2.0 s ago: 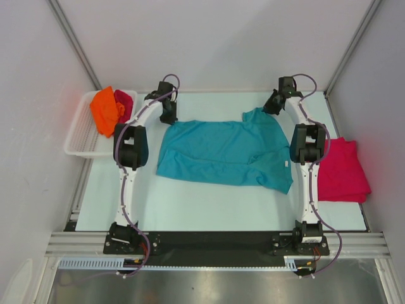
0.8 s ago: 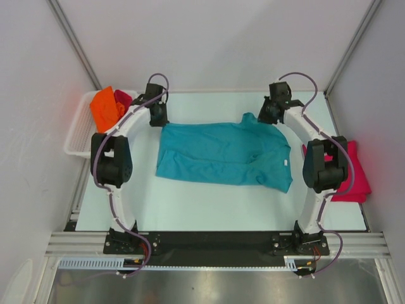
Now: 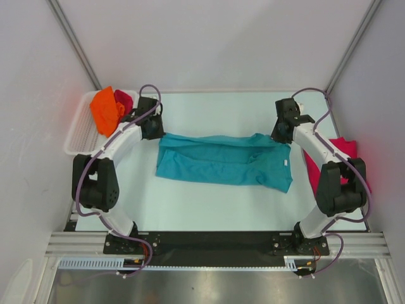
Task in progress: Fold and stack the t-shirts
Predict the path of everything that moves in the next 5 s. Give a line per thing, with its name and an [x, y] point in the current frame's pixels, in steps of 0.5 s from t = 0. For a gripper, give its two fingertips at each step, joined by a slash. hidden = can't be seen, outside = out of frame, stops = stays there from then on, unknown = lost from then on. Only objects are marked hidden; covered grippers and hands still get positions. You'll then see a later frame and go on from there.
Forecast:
robot's left gripper: [161, 136]/[161, 136] [162, 141]/[162, 141] [156, 141]/[169, 139] [162, 135]/[174, 132] [165, 142]/[177, 140] [167, 151]/[179, 149] [168, 153]/[180, 151] [167, 153]/[179, 151] [169, 143]/[181, 141] stops
robot's right gripper: [277, 140]/[277, 140] [279, 151]/[279, 151] [271, 140]/[275, 141] [265, 130]/[268, 131] [263, 138]/[265, 139] [260, 155]/[262, 156] [263, 160]/[264, 160] [263, 165]/[264, 165] [251, 148]/[253, 149] stops

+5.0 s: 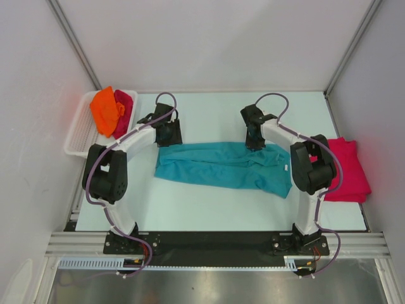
teal t-shirt: [227, 167] [227, 167] [227, 167] [226, 167] [226, 168] [226, 168] [226, 168] [226, 168] [226, 168] [223, 168] [219, 168]
robot's left gripper: [169, 145]/[181, 143] [169, 145]/[181, 143] [169, 146]/[180, 145] [168, 148]/[180, 146] [168, 147]/[179, 145] [168, 147]/[179, 145] [168, 146]/[180, 145] [167, 155]/[178, 153] [169, 168]/[174, 166] [168, 166]/[168, 166] [159, 167]/[159, 167]
robot's right gripper: [253, 149]/[255, 149] [255, 153]/[255, 153] [250, 155]/[250, 155] [247, 179]/[250, 179] [254, 160]/[256, 160] [267, 167]/[268, 167] [272, 176]/[273, 176] [272, 158]/[273, 159] [274, 153]/[275, 154] [271, 152]/[272, 152] [269, 154]/[270, 154]

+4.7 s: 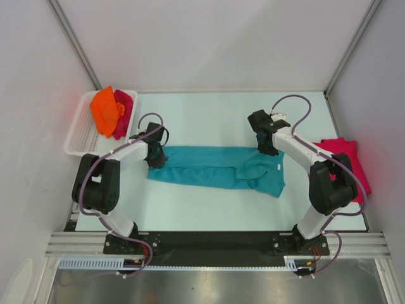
teal t-shirt: [220, 168] [219, 168] [218, 168] [218, 168] [218, 168] [218, 168] [216, 163] [214, 158] stops
robot's left gripper: [161, 167]/[161, 167] [154, 169]/[164, 166] [148, 152]/[160, 147] [149, 155]/[161, 150] [150, 156]/[162, 151] [149, 156]/[161, 152] [147, 154]/[160, 149] [147, 152]/[160, 148] [147, 154]/[159, 149] [146, 153]/[158, 148] [142, 153]/[154, 148]
robot's right gripper: [270, 153]/[271, 153] [267, 156]/[268, 157] [257, 174]/[259, 174] [261, 191]/[262, 191] [255, 184]/[256, 184] [254, 187]/[255, 187] [258, 164]/[258, 164] [255, 156]/[255, 156] [252, 138]/[253, 138] [261, 145]/[262, 146] [259, 146]/[260, 146]

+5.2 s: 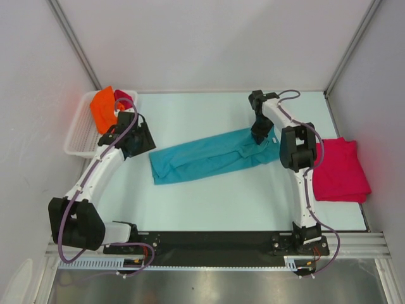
teal t-shirt: [215, 155] [219, 150] [219, 149] [217, 150] [217, 149] [217, 149] [217, 149] [217, 149] [219, 147] stops
robot's left gripper: [141, 151]/[153, 146] [142, 150]/[154, 145] [152, 154]/[163, 149] stops
robot's right gripper: [260, 144]/[260, 144] [262, 132]/[262, 132] [237, 127]/[238, 128] [230, 120]/[231, 121] [235, 129]/[238, 131] [247, 133]/[251, 135] [246, 127]/[249, 129] [245, 129]/[245, 129] [255, 117]/[255, 117] [263, 114]/[264, 114] [259, 122]/[260, 122]

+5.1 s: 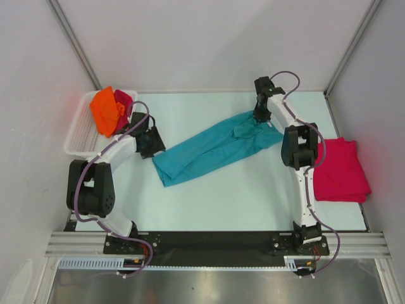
robot's left gripper: [153, 155]/[164, 150] [154, 155]/[165, 150] [154, 155]/[165, 150] [154, 155]/[164, 150] [154, 155]/[165, 150] [154, 155]/[165, 150] [155, 155]/[165, 150] [155, 155]/[165, 150] [156, 159]/[167, 154] [160, 164]/[169, 159] [168, 166]/[169, 166]
robot's right gripper: [259, 121]/[260, 122] [262, 123]/[263, 123] [263, 128]/[264, 129] [262, 128]/[264, 129] [261, 132]/[264, 133] [266, 131]/[266, 131] [274, 126]/[274, 126] [268, 126]/[272, 127] [257, 123]/[262, 124] stops

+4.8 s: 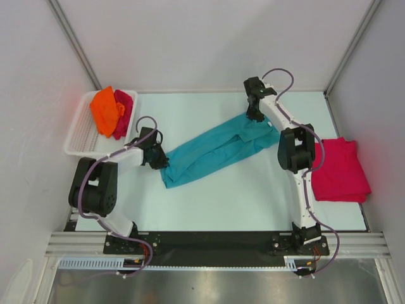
teal t-shirt: [221, 147] [223, 154] [224, 166] [225, 167] [225, 164] [225, 162] stops
robot's left gripper: [168, 166]/[169, 166] [174, 181]/[174, 181] [184, 206]/[185, 205] [181, 209]/[198, 204] [175, 209]/[193, 205] [173, 209]/[192, 206] [173, 206]/[193, 204] [169, 198]/[188, 194] [166, 202]/[185, 197] stops
robot's right gripper: [253, 120]/[257, 121] [255, 121]/[259, 122] [251, 120]/[255, 121] [246, 123]/[250, 124] [247, 130]/[251, 130] [247, 121]/[251, 123] [236, 118]/[241, 120] [232, 110]/[238, 111] [235, 123]/[240, 124] [230, 143]/[236, 143] [226, 138]/[232, 139]

